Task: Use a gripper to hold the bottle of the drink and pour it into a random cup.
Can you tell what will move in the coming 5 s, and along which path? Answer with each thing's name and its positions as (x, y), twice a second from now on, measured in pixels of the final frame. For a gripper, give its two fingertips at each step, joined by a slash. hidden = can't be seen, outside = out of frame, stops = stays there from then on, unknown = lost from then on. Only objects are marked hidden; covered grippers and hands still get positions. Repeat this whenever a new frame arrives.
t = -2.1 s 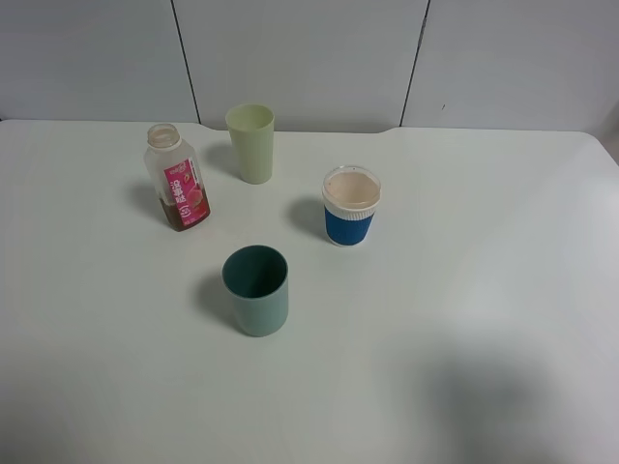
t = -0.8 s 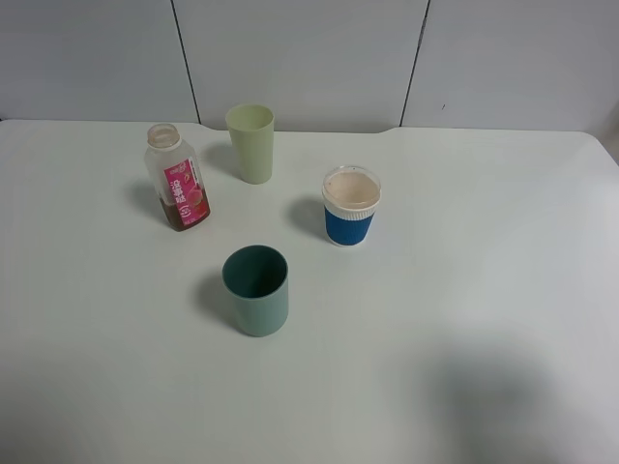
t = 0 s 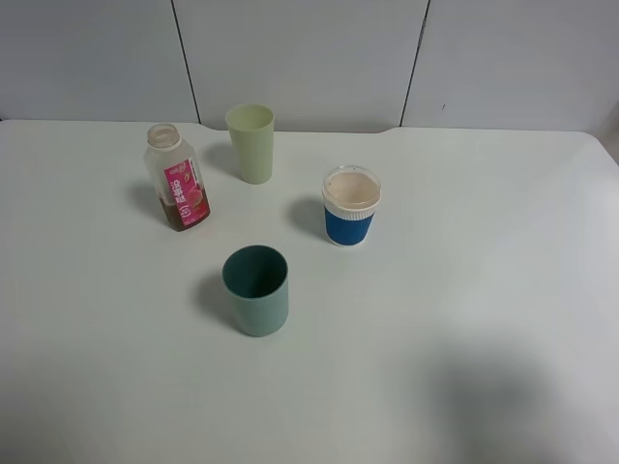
gripper: outside outside outside outside outside outside outside (110, 228)/(81, 196) (135, 214)/(109, 187) (152, 217)/(131, 192) (173, 217)/(153, 193)

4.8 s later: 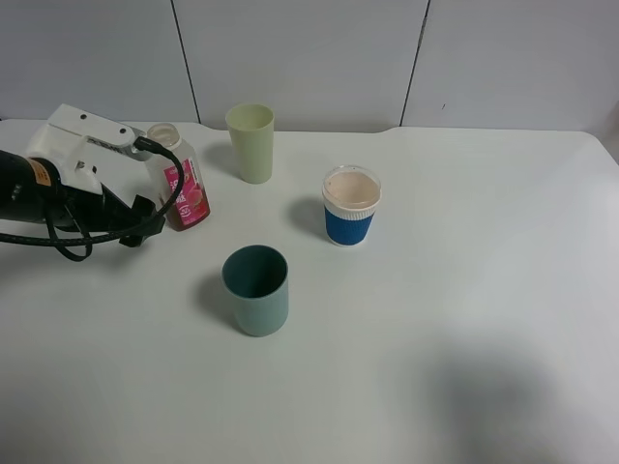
clear drink bottle with pink label: (177, 179) (177, 179) (177, 179) (177, 179) (179, 179) (175, 171) (166, 158) (159, 149) (163, 153) (167, 157) (167, 160)
gripper: (163, 221)/(145, 197) (192, 206)/(170, 185) (209, 210)/(177, 186) (214, 208)/(175, 185) (211, 204)/(174, 186) (200, 194)/(166, 180) (188, 181)/(155, 168) (177, 173)/(145, 159) (172, 184)/(141, 162) (167, 196)/(137, 166) (159, 204)/(130, 167)

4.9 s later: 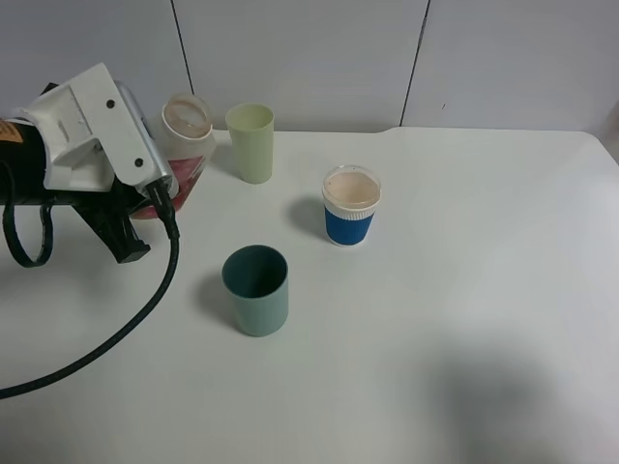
clear drink bottle with pink label: (170, 160) (147, 156) (142, 158) (158, 181) (170, 218) (184, 226) (191, 219) (197, 216) stops
gripper: (162, 205)/(133, 168) (143, 196)/(113, 158) (135, 196)/(107, 150) (145, 216)/(126, 162) (156, 246)/(148, 195) (166, 253)/(162, 205) (174, 246)/(168, 198) (179, 243)/(174, 196) (176, 239)/(183, 193) stops

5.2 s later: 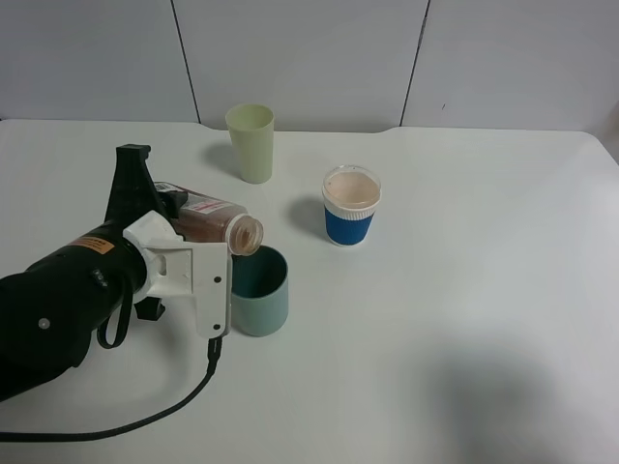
gripper: (172, 237)/(187, 194) (171, 228)/(188, 187) (170, 227)/(189, 186) (169, 225)/(189, 184) (168, 223)/(189, 182) (168, 221)/(189, 181) (168, 221)/(189, 181) (168, 221)/(189, 180) stops

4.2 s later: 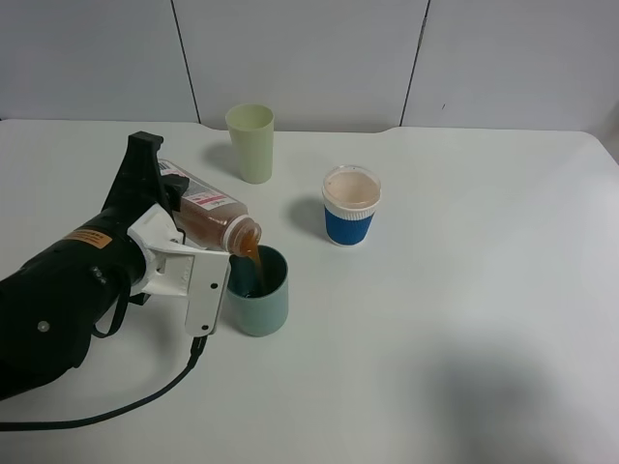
clear drink bottle with pink label: (200, 205) (198, 204) (196, 204) (195, 203) (193, 200) (191, 198) (190, 196) (190, 196) (191, 196) (199, 193) (204, 191)
gripper: (167, 219)/(189, 179) (165, 219)/(187, 179) (163, 218)/(185, 179) (161, 218)/(183, 179) (160, 214)/(184, 176) (160, 210)/(184, 172) (159, 207)/(185, 170) (159, 207)/(185, 169) (160, 205)/(186, 168) (168, 201)/(195, 164) (173, 198)/(202, 162)

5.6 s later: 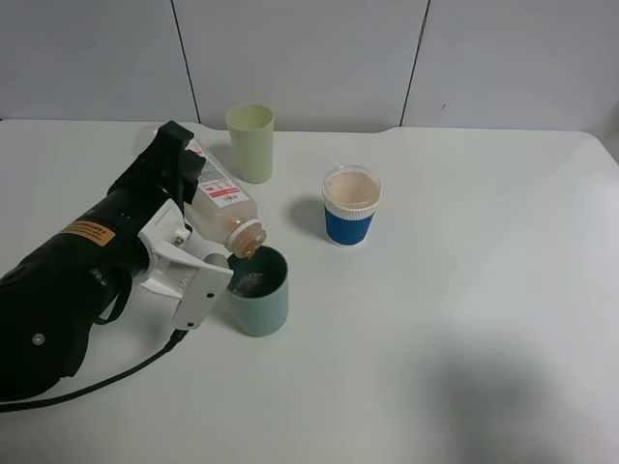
clear drink bottle with pink label: (206, 190) (204, 188) (203, 186) (201, 184) (200, 182) (196, 152) (180, 140) (173, 168) (181, 184) (190, 200) (187, 201)
gripper: (174, 195)/(205, 160) (173, 192)/(206, 159) (182, 196)/(198, 158) (190, 201)/(190, 158) (198, 206)/(182, 158) (209, 174)/(179, 148) (201, 161)/(164, 148) (196, 189)/(159, 174) (209, 208)/(168, 189) (222, 226)/(177, 204) (223, 232)/(174, 206)

